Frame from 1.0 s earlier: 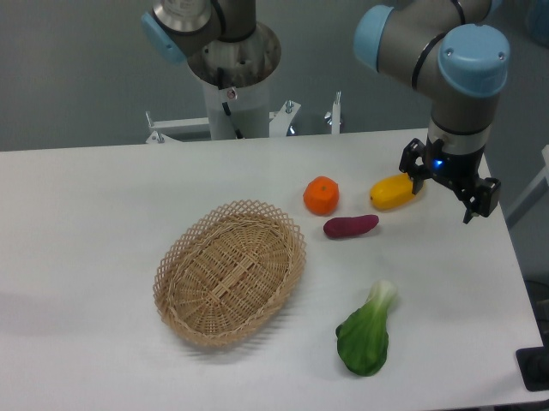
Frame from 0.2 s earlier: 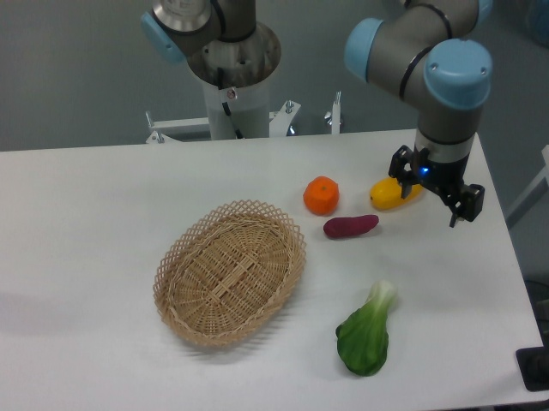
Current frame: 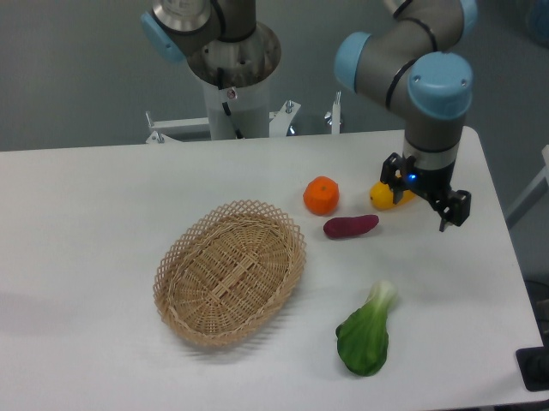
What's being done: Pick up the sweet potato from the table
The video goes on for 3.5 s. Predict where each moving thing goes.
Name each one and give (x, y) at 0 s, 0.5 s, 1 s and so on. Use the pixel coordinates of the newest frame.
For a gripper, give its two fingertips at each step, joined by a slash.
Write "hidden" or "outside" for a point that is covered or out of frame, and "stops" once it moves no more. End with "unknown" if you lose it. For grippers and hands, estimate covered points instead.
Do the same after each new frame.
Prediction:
purple sweet potato: (351, 226) (351, 226) (351, 226) (351, 226) (351, 226) (351, 229) (366, 247) (349, 254)
gripper: (442, 225)/(399, 200) (415, 229)/(379, 202) (390, 234)/(361, 203) (374, 227)/(354, 193) (371, 236)/(353, 208) (367, 226)/(363, 221) (386, 241)/(381, 236) (363, 255)/(356, 251)

